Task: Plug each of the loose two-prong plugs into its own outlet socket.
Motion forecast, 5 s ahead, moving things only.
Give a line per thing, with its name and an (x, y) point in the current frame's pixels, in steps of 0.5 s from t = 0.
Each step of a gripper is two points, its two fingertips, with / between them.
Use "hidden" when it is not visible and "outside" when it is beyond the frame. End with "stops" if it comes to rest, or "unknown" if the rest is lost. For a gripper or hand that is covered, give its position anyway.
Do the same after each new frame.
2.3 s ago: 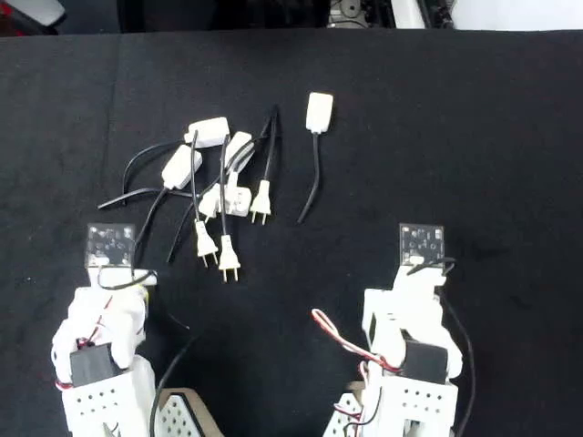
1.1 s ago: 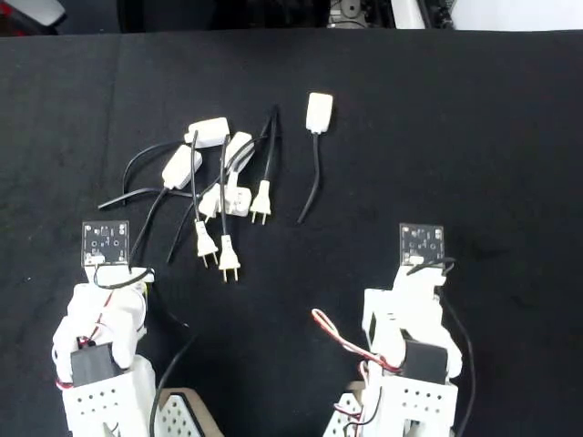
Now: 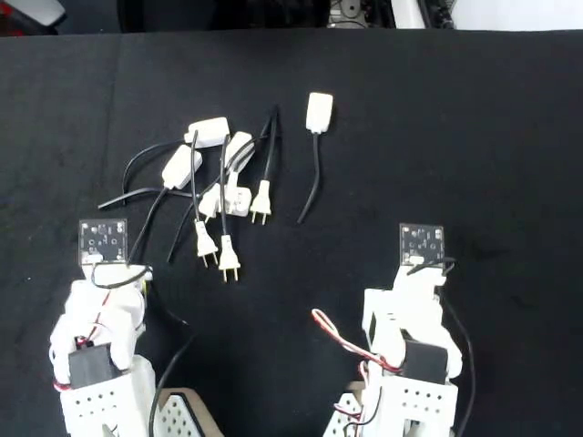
left gripper: (124, 286)/(141, 286) (108, 211)/(140, 205) (164, 182)/(188, 188) (164, 158)/(186, 167) (169, 160)/(191, 169) (172, 161)/(194, 170) (174, 160)/(195, 169) (186, 190)/(205, 201) (210, 270)/(224, 286) (235, 351)/(243, 371) (234, 357)/(240, 378)

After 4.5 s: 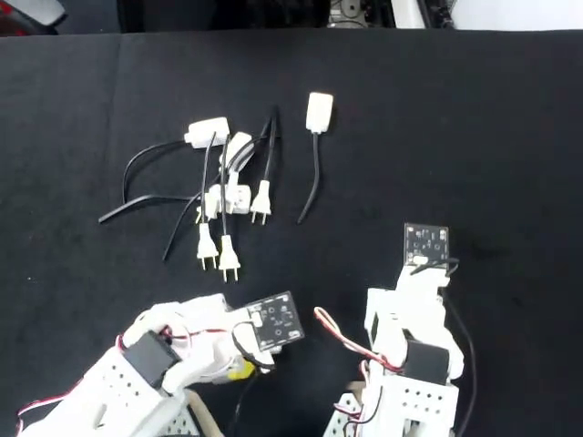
left gripper: (235, 351)/(243, 371) (234, 357)/(240, 378) (232, 364)/(237, 385) (234, 352)/(241, 373) (235, 323)/(248, 342) (228, 299)/(245, 313) (213, 280)/(232, 292) (189, 258)/(210, 267) (206, 284)/(226, 295) (218, 286)/(236, 301) (217, 291)/(229, 301)

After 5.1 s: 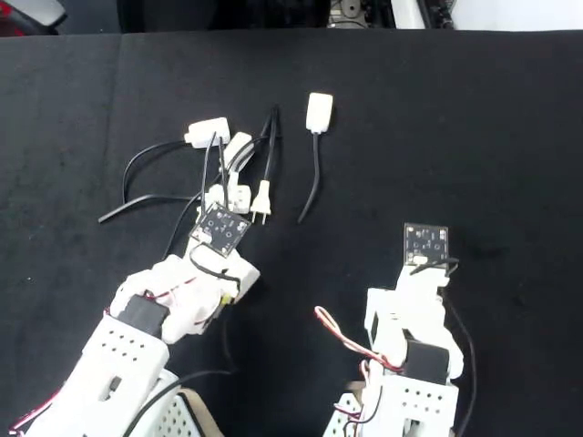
white outlet socket with black cord: (239, 285) (239, 285) (239, 285) (239, 285) hidden hidden hidden hidden (234, 255) stops
white two-prong plug with black cord: hidden hidden hidden hidden (207, 243) (207, 243) (204, 242) (200, 240) (196, 238) (188, 239) (188, 239)
white two-prong plug with black cord: hidden hidden hidden hidden (228, 254) (228, 254) hidden hidden hidden hidden (218, 237)
left gripper: (216, 292)/(227, 301) (214, 291)/(225, 300) (212, 290)/(224, 298) (210, 290)/(222, 297) (240, 318)/(254, 326) (241, 314)/(255, 325) (237, 303)/(251, 313) (230, 285)/(244, 296) (223, 268)/(236, 278) (212, 269)/(225, 278) (215, 301)/(230, 312)

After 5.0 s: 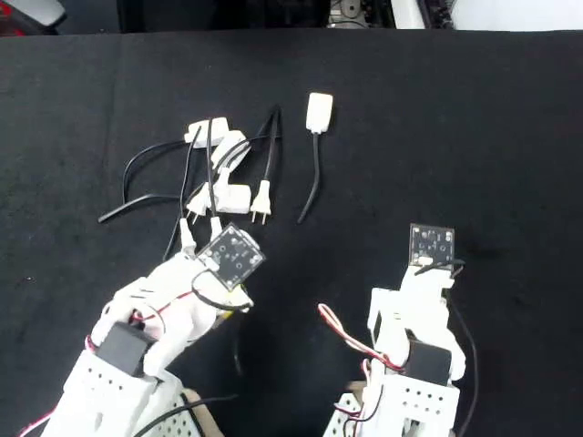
white two-prong plug with black cord: (261, 198) (261, 198) (261, 198) (261, 198) hidden hidden hidden hidden hidden hidden (373, 258)
left gripper: (215, 301)/(230, 312) (179, 282)/(195, 290) (145, 285)/(160, 290) stops
right gripper: (399, 296)/(413, 296) (400, 292)/(414, 292) (363, 259)/(383, 258) (316, 208)/(342, 206) (288, 206)/(311, 203) (261, 203)/(280, 201) (298, 208)/(315, 204) (352, 215)/(366, 208) (363, 228)/(377, 220) (364, 241)/(378, 233) (364, 255)/(379, 246)

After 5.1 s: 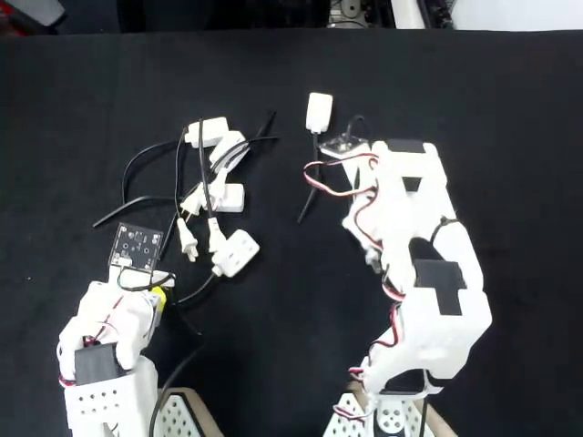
white two-prong plug with black cord: (373, 258) hidden (357, 259) (365, 259) (366, 260) hidden hidden (369, 264) (378, 265) (384, 265) hidden
right gripper: (364, 258)/(379, 249) (355, 253)/(369, 244) (349, 257)/(363, 249) (356, 257)/(370, 249) (357, 259)/(371, 250) (355, 261)/(368, 253) (355, 263)/(369, 254) (360, 263)/(374, 254) (370, 264)/(383, 255) (377, 257)/(390, 248) (370, 236)/(384, 227)

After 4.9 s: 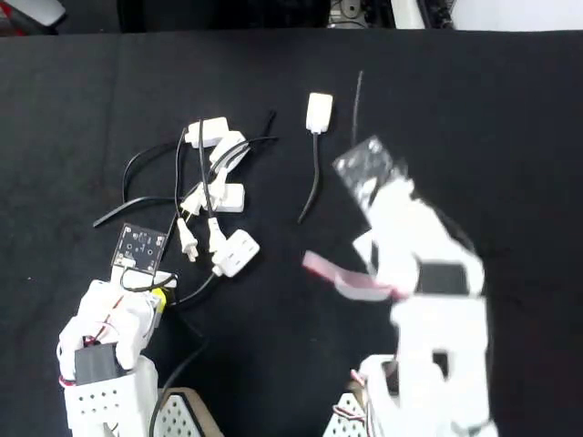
white two-prong plug with black cord: hidden (350, 202) (314, 179) (268, 206) (243, 234) (234, 256) (241, 276) (261, 282) (333, 250) (366, 233) hidden
left gripper: (146, 290)/(161, 295) (178, 266)/(198, 272) (208, 242)/(240, 252) (206, 242)/(237, 251) (202, 257)/(230, 268) (199, 263)/(224, 276) (196, 257)/(227, 268) (190, 250)/(226, 257) (188, 248)/(223, 254) (183, 247)/(218, 252) (167, 248)/(199, 253)
right gripper: (377, 245)/(391, 236) (341, 199)/(357, 194) (302, 180)/(322, 177) (258, 210)/(275, 206) (233, 239)/(251, 231) (224, 265)/(244, 255) (226, 278)/(244, 266) (247, 279)/(264, 269) (322, 245)/(341, 244) (354, 225)/(373, 225) (355, 217)/(373, 217)

